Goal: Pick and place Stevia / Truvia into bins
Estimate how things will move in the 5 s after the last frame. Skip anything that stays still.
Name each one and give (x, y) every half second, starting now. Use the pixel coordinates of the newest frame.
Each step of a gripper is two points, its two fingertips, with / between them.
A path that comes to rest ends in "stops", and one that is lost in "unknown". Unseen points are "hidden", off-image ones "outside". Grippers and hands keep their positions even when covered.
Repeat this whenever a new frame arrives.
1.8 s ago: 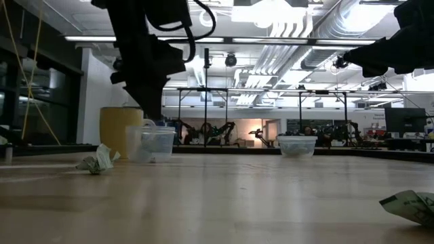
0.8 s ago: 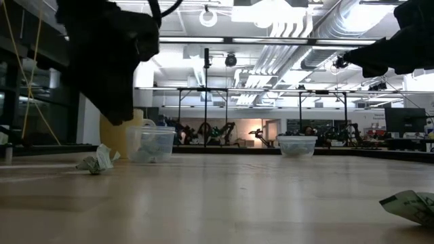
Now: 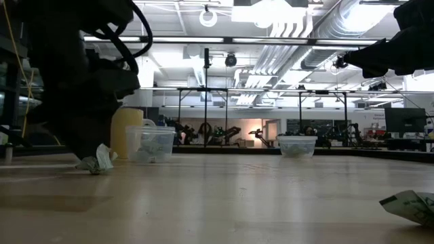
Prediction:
crumpled green and white sweetener packet: (96, 161) (100, 150) (137, 111) (155, 124) (149, 146) stops
crumpled green and white sweetener packet: (100, 161) (100, 161) (100, 161) (100, 161) (100, 161) (100, 161) (96, 161) (98, 164) (113, 150) (146, 103) (147, 130)
robot's left gripper: (93, 165)/(108, 163) (96, 166)/(99, 166) (147, 105)/(150, 104) (150, 115)/(160, 113) (158, 95)/(168, 70) (111, 139)/(129, 121) (96, 162)/(117, 149) (92, 173)/(111, 164) (108, 163)/(111, 161) (149, 102)/(153, 100) (144, 120)/(154, 119)

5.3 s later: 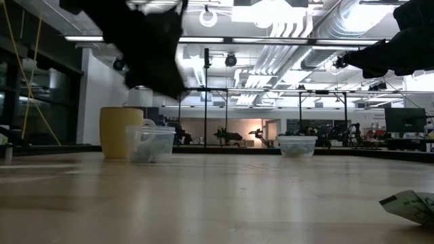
crumpled green and white sweetener packet: (414, 207) (414, 207) (414, 207) (414, 207) (414, 206) (423, 201) (301, 156) (178, 117) (155, 125) (153, 137) (152, 143)
robot's left gripper: (177, 103)/(187, 95) (249, 30)/(247, 3) (356, 87)/(386, 39) (407, 148)/outside (422, 183)/outside (433, 188)/outside (276, 132)/(275, 133) (167, 112)/(167, 113) (150, 119)/(149, 119) (177, 103)/(176, 107) (155, 65)/(152, 60)

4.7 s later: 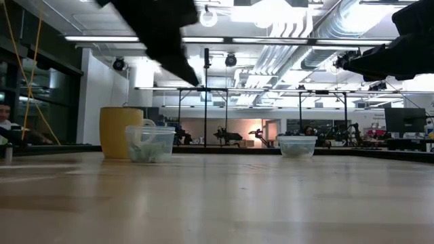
robot's left gripper: (198, 85)/(198, 84) (128, 48)/(124, 42) (103, 47)/(100, 45) (105, 52)/(104, 51) (108, 54)/(107, 53) (107, 53)/(106, 52) (102, 52)/(99, 50) stops
robot's right gripper: (349, 65)/(344, 66) (349, 66)/(345, 68) (346, 58)/(342, 60) (341, 49)/(337, 51) (341, 57)/(337, 60) (344, 58)/(343, 58) stops

